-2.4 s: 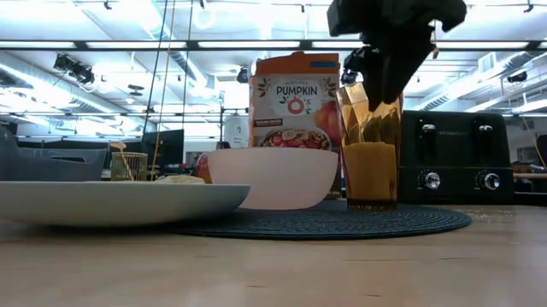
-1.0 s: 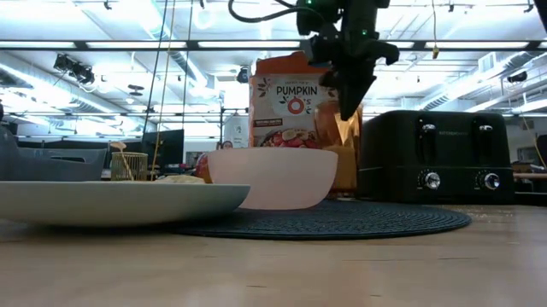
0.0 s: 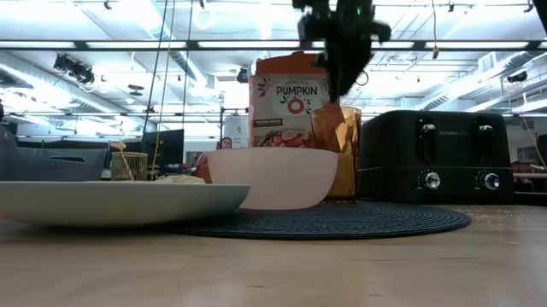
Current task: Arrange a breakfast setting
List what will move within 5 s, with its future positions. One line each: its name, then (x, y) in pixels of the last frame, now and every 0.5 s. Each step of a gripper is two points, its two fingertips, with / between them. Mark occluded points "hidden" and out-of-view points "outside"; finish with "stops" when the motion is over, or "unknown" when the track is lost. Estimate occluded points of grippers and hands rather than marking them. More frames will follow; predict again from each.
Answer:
pink bowl: (273, 177) (273, 177) (276, 177) (284, 177) (289, 177) stops
robot's left gripper: outside outside outside outside outside (138, 49)/(165, 42) (126, 96)/(155, 94) (105, 133)/(133, 133) (123, 143)/(146, 138) (141, 137)/(161, 136) (119, 144)/(138, 145)
robot's right gripper: (341, 100)/(333, 102) (289, 57)/(281, 66) (288, 150)/(275, 149) (294, 146)/(278, 149) (286, 55)/(280, 65) outside outside outside outside outside/(325, 2) outside/(325, 3)

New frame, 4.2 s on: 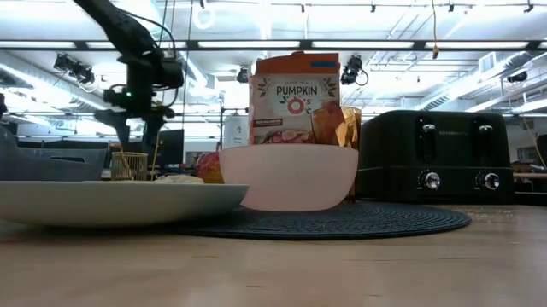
gold spoon: (127, 165) (127, 165) (127, 165) (127, 165) (127, 165) (126, 164) (125, 164) (125, 163) (128, 162) (133, 146) (142, 93)
robot's left gripper: (129, 149)/(151, 144) (127, 141)/(147, 141) (116, 150)/(135, 153) (109, 149)/(124, 151) (117, 152)/(126, 154) (116, 151)/(125, 153) (115, 156)/(124, 157) (115, 155)/(117, 155) (121, 150)/(123, 151) (131, 138)/(133, 138) (137, 90)/(140, 90)
robot's right gripper: outside outside/(325, 3) outside/(325, 3) outside/(327, 5) outside/(331, 6) (331, 0)/(333, 8) outside/(337, 6) outside/(338, 7) outside/(338, 7) outside/(339, 7) outside

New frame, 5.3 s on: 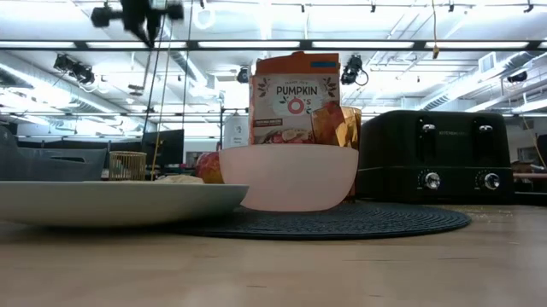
gold spoon: (147, 61) hidden hidden hidden hidden hidden hidden hidden (415, 177) (402, 197) (403, 204)
dark blue round placemat: (306, 218) (306, 218) (306, 218) (306, 218) (306, 218) (306, 218) (306, 218) (306, 218) (306, 218) (306, 218) (317, 219)
robot's left gripper: (154, 50)/(156, 50) outside outside outside outside outside outside outside outside stops
robot's right gripper: outside outside outside outside outside outside outside (444, 165)/(449, 166) (403, 189)/(407, 190) (403, 216)/(407, 217) (402, 214)/(416, 217)

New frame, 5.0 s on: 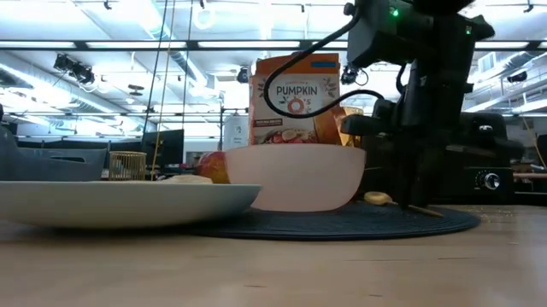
Pumpkin O's cereal box: (296, 126) (296, 126) (296, 126) (296, 126) (295, 127) (295, 127) (292, 118) (272, 30) (258, 15) (341, 40) (441, 82)
robot's right gripper: (402, 214)/(416, 217) (389, 114)/(405, 120) (350, 24)/(357, 36) (317, 10)/(323, 17) (307, 65)/(309, 68) (303, 84)/(304, 85) (303, 76)/(303, 76) outside outside outside outside

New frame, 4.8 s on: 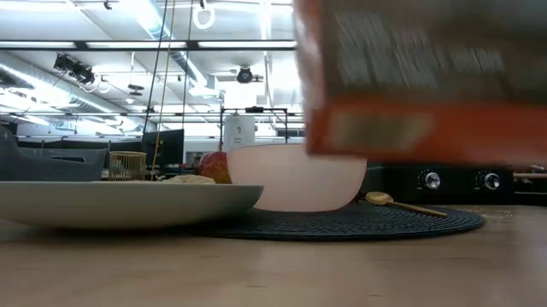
Pumpkin O's cereal box: (432, 68) (456, 102) (461, 115) (457, 115) (457, 115) (457, 115) (457, 115) (457, 115) (458, 116) (457, 116) (454, 114)

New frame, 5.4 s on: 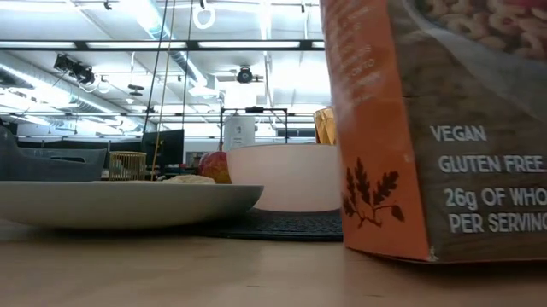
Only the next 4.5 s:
Pumpkin O's cereal box: (444, 113) (432, 111) (427, 47) hidden hidden hidden hidden hidden hidden hidden

